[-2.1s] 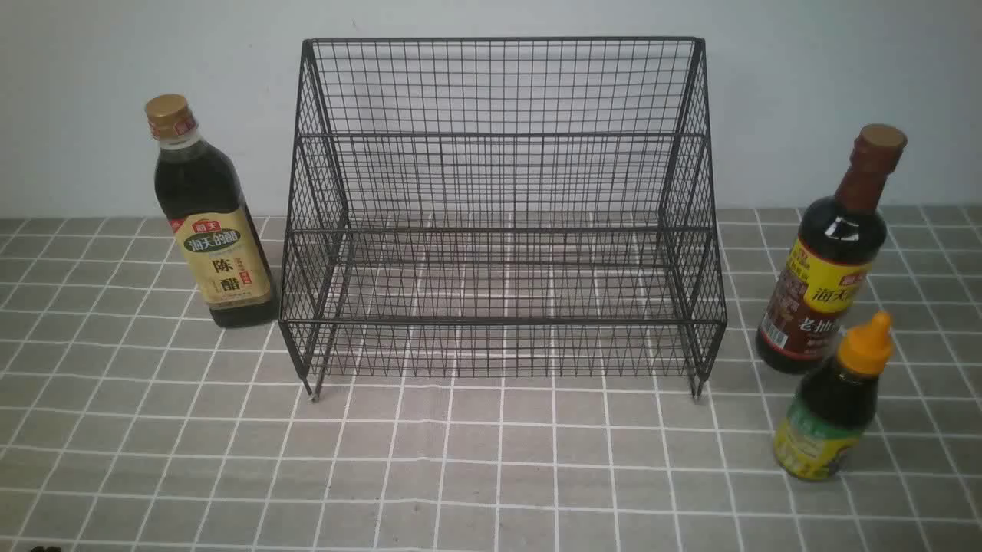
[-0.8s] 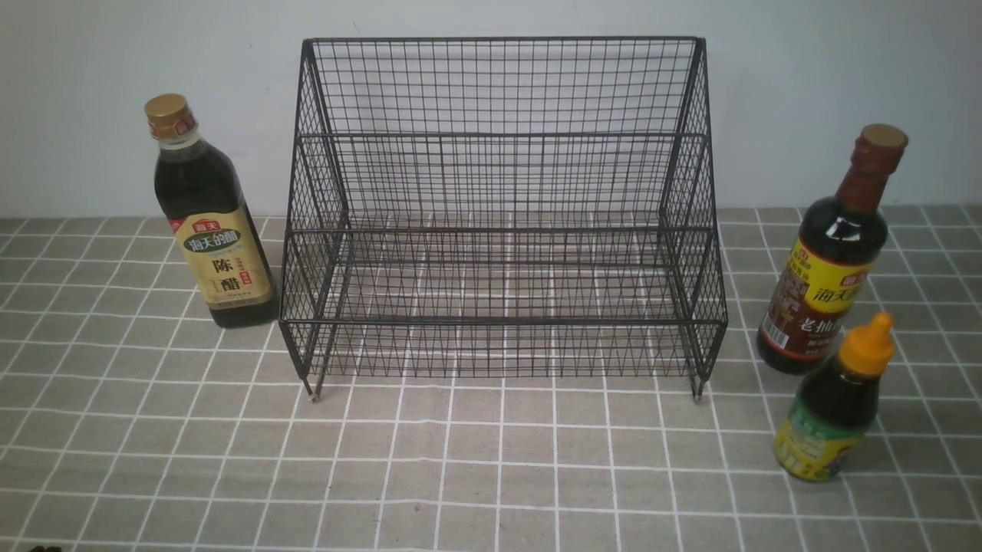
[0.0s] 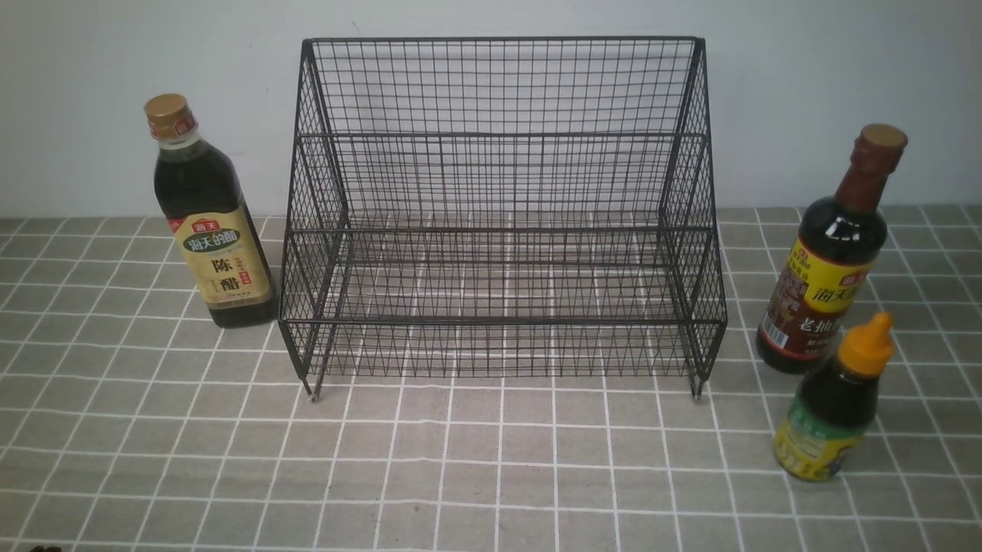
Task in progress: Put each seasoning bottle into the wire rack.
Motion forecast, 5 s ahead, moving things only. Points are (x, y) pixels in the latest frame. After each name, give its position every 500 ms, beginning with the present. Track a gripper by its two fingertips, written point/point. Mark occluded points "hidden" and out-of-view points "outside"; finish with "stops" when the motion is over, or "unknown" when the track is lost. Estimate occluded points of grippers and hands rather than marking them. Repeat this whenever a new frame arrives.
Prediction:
small sauce bottle with orange cap: (830, 403) (831, 403) (838, 395) (818, 310) (706, 229) (654, 256) (647, 287) stops
tall soy sauce bottle with red neck: (827, 261) (827, 261) (827, 261) (827, 261) (827, 261) (827, 261) (827, 261) (827, 261) (827, 261) (830, 257) (849, 230)
robot's right gripper: outside (850, 337)/(920, 327) (842, 364)/(881, 359) (871, 218)/(913, 210) (676, 138)/(713, 125) (634, 198)/(666, 187) (632, 246)/(673, 231) (804, 83)/(887, 52) (862, 140)/(940, 135) (835, 190)/(888, 185) (853, 180)/(891, 174)

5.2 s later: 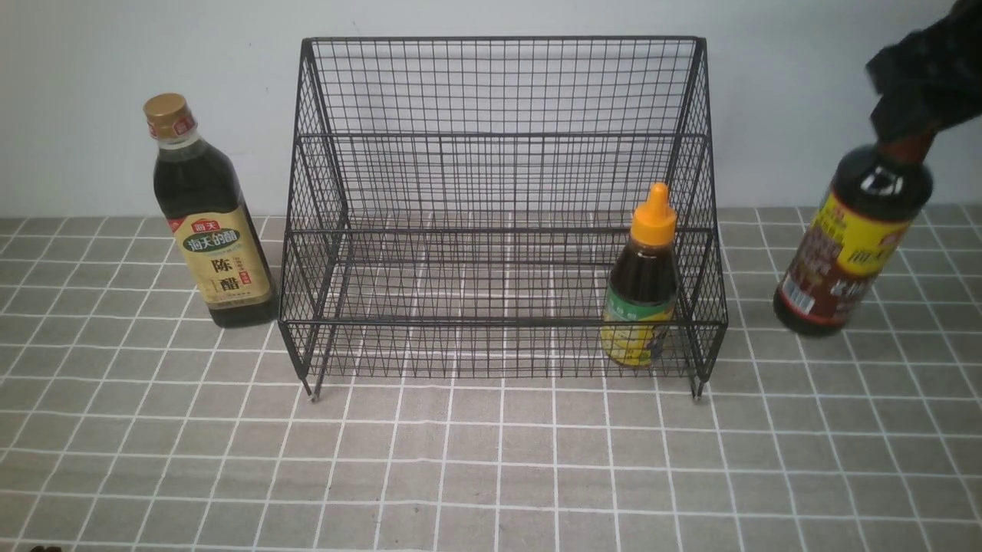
tall soy sauce bottle with red neck: (858, 218) (862, 95) (776, 28) (729, 68) (682, 108) (661, 153) (646, 188) (633, 187) stops
robot's right gripper: (889, 126)/(931, 119) outside outside outside outside (646, 91)/(674, 82) (644, 79)/(683, 68) outside outside outside outside

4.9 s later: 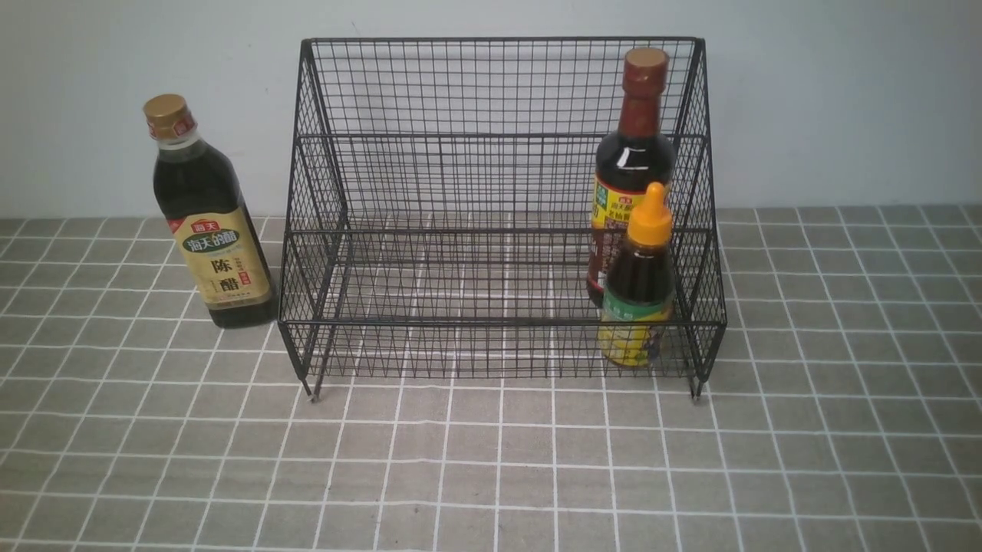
vinegar bottle with beige label: (212, 219) (212, 219) (210, 218) (204, 213) (198, 207) (199, 63) (283, 71) (326, 118) (351, 172) (357, 179) (361, 184)
robot's left gripper: outside outside (82, 71)/(166, 63) (168, 110)/(227, 105) (160, 85)/(202, 84) outside outside outside (340, 49)/(378, 51) (337, 49)/(380, 51) outside

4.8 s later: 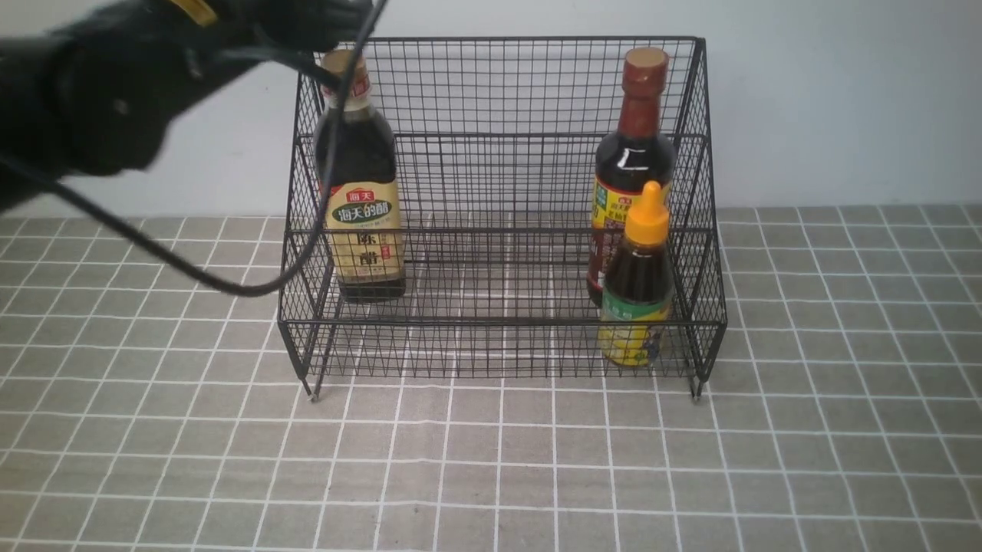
robot's left gripper: outside (201, 23)/(202, 23) (47, 81)/(47, 81) outside (45, 548)/(45, 548) outside stops

